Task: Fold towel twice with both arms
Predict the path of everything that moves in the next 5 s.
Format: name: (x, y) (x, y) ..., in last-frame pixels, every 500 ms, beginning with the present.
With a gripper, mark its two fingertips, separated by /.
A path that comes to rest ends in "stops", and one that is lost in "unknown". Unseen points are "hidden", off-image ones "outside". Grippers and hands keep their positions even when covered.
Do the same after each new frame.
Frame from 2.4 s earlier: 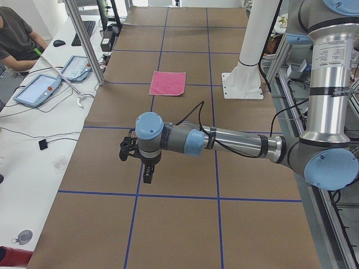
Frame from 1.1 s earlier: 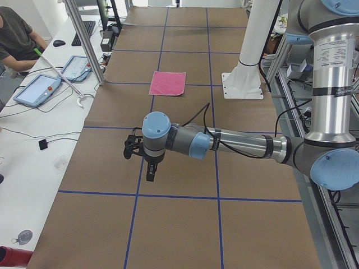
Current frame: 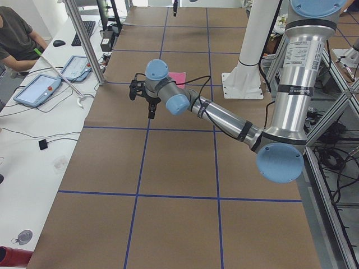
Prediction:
robot's left gripper: (151, 115)/(153, 99) (153, 101)/(157, 85) (154, 97)/(158, 81) (154, 96)/(158, 80) (163, 94)/(164, 79) (172, 94)/(170, 81) (176, 96)/(174, 83) stops
robot's right gripper: (175, 17)/(176, 14) (175, 17)/(176, 14) (174, 18)/(175, 16) (171, 24)/(172, 21) (171, 38)/(173, 35) (176, 54)/(180, 50) (182, 65)/(187, 60) (183, 70)/(189, 66) (183, 74)/(189, 71) stops

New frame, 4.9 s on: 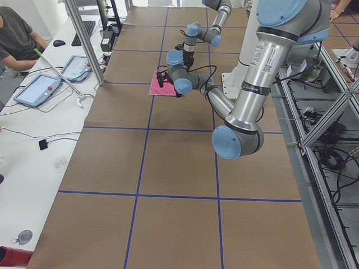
robot's left gripper: (178, 96)/(175, 84) (178, 97)/(175, 84) (180, 96)/(176, 84) (189, 95)/(184, 84) (188, 96)/(184, 87) (187, 96)/(184, 90) (187, 95)/(185, 90) (186, 94)/(185, 90) (186, 93)/(185, 91) (184, 91)/(184, 91) (185, 87)/(185, 87)

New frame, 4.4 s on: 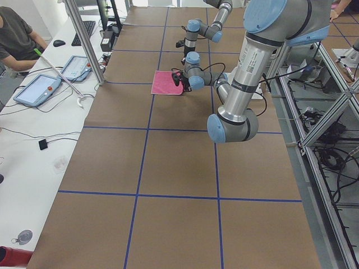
pink and grey towel: (170, 82) (171, 82) (174, 82) (177, 83) (179, 83) (179, 83) (179, 83) (178, 83) (177, 83) stops
robot's left gripper: (184, 91)/(184, 91) (185, 87)/(185, 87) (190, 85)/(190, 85) (195, 85)/(195, 85) (197, 86)/(197, 86) (197, 86)/(197, 86) (190, 85)/(190, 85) (181, 86)/(181, 86) (176, 88)/(176, 88) (173, 87)/(173, 87) (171, 89)/(171, 89)
robot's right gripper: (187, 71)/(187, 71) (187, 70)/(187, 70) (188, 69)/(188, 69) (192, 68)/(192, 68) (197, 70)/(197, 70) (198, 69)/(198, 69) (190, 67)/(190, 67) (182, 68)/(182, 68) (178, 68)/(178, 68) (177, 69)/(177, 69) (176, 70)/(176, 70)

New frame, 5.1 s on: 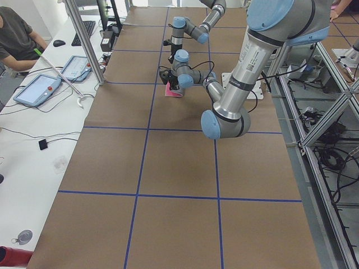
pink and grey towel: (174, 84) (174, 84) (174, 85) (174, 85) (174, 85) (174, 85) (174, 85) (174, 85) (176, 85) (180, 86) (185, 87)
robot's left gripper: (171, 89)/(171, 89) (170, 90)/(170, 90) (170, 90)/(170, 90) (169, 92)/(166, 86) (171, 94)/(166, 83) (172, 93)/(167, 82) (172, 93)/(167, 82) (172, 92)/(167, 81) stops
robot's right gripper: (175, 70)/(175, 70) (174, 70)/(174, 70) (169, 72)/(174, 70) (166, 70)/(174, 68) (166, 70)/(175, 67) (173, 72)/(181, 70) (177, 73)/(183, 71) (179, 74)/(184, 72) (183, 73)/(183, 73) (191, 74)/(192, 74) (203, 76)/(203, 76)

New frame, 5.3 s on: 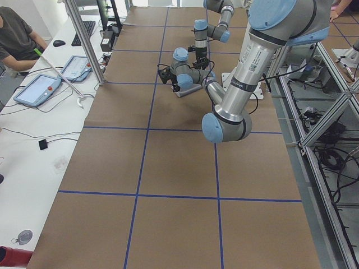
robot's left gripper: (174, 91)/(168, 80) (177, 94)/(172, 85) (181, 95)/(177, 88) (188, 93)/(185, 87) (187, 94)/(185, 90) (188, 94)/(186, 90) (186, 95)/(184, 90) (186, 96)/(184, 91) stops
robot's right gripper: (200, 76)/(204, 75) (184, 68)/(194, 65) (180, 65)/(190, 63) (177, 64)/(186, 62) stops

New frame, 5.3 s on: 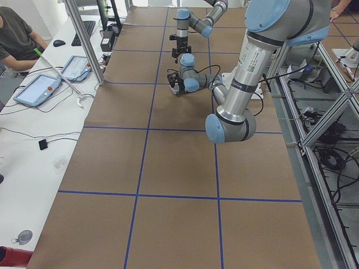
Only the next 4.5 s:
pink and grey towel: (186, 86) (182, 86) (178, 86) (174, 87) stops
robot's left gripper: (181, 92)/(181, 91) (172, 88)/(172, 88) (162, 87)/(162, 87) (160, 87)/(158, 82) (169, 93)/(165, 81) (181, 91)/(178, 85) (185, 94)/(182, 89) (187, 95)/(184, 90) stops
robot's right gripper: (177, 64)/(187, 62) (177, 64)/(186, 61) (176, 63)/(186, 61) (175, 62)/(184, 60) (169, 56)/(178, 54) (167, 53)/(176, 51) stops

